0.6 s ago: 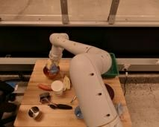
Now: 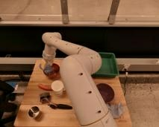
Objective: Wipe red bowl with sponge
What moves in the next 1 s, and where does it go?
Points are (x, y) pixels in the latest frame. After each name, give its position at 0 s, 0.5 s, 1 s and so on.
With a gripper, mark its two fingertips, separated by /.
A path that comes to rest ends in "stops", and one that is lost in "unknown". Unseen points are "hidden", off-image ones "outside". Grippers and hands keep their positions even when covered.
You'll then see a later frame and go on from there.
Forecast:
blue sponge: (48, 69) (50, 72) (51, 69)
robot's right gripper: (48, 66)/(48, 66) (48, 70)/(49, 70) (52, 65)/(53, 65)

